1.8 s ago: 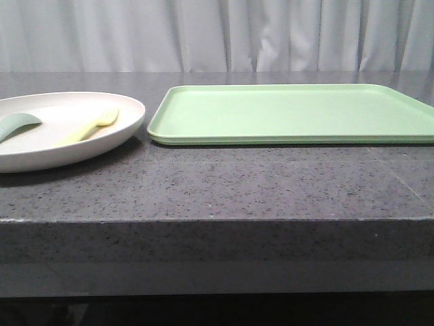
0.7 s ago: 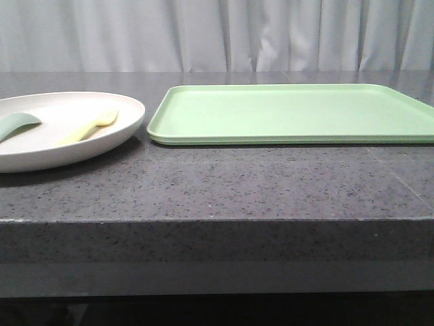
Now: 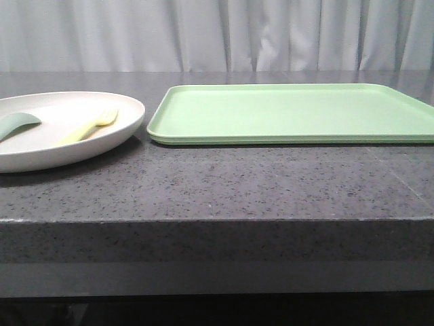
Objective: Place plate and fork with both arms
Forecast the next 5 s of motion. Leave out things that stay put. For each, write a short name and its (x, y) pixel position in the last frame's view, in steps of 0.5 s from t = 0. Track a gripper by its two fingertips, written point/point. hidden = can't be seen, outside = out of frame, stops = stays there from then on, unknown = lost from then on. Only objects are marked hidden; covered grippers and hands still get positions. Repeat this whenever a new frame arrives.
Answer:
cream round plate: (43, 132) (43, 132) (43, 132) (43, 132) (43, 132) (43, 132) (43, 132) (38, 115) (80, 62) (206, 49) (289, 86)
yellow plastic fork: (87, 128) (87, 128) (87, 128) (87, 128) (87, 128) (87, 128) (87, 128) (81, 120) (127, 66) (244, 56) (318, 90)
grey-green spoon: (9, 128) (9, 128) (9, 128) (9, 128) (9, 128) (9, 128) (9, 127) (6, 107) (47, 55) (168, 45) (251, 85)
robot's left gripper: outside outside outside outside outside outside outside outside outside (134, 39)/(136, 38) (213, 83)/(215, 82)

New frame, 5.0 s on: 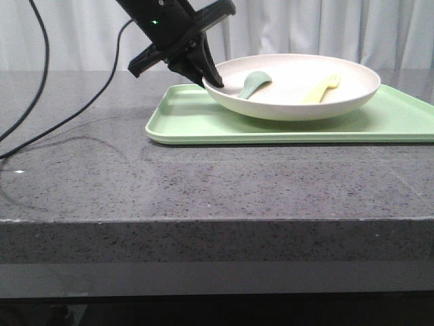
cream round plate: (292, 87) (290, 96) (291, 98) (291, 100) stops
yellow plastic fork: (320, 91) (319, 101) (319, 102) (320, 102) (320, 103) (320, 103) (320, 103) (320, 103) (321, 102) (343, 84) (365, 66)
grey-green spoon: (253, 86) (254, 92) (254, 95) (254, 97) stops
robot's left gripper: (214, 84)/(215, 82) (213, 88)/(219, 84) (200, 55)/(218, 42) outside outside outside outside stops
robot's right gripper: outside outside outside outside outside outside outside (307, 75)/(353, 82) (293, 94)/(336, 101) (305, 98)/(323, 101) (316, 67)/(322, 68)

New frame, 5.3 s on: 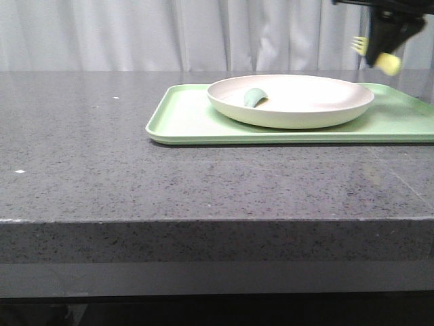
yellow plastic fork: (377, 56) (391, 96) (386, 113) stops
robot's right gripper: (376, 55)/(383, 56) (392, 103)/(399, 104) (393, 47)/(428, 49) outside outside outside stops

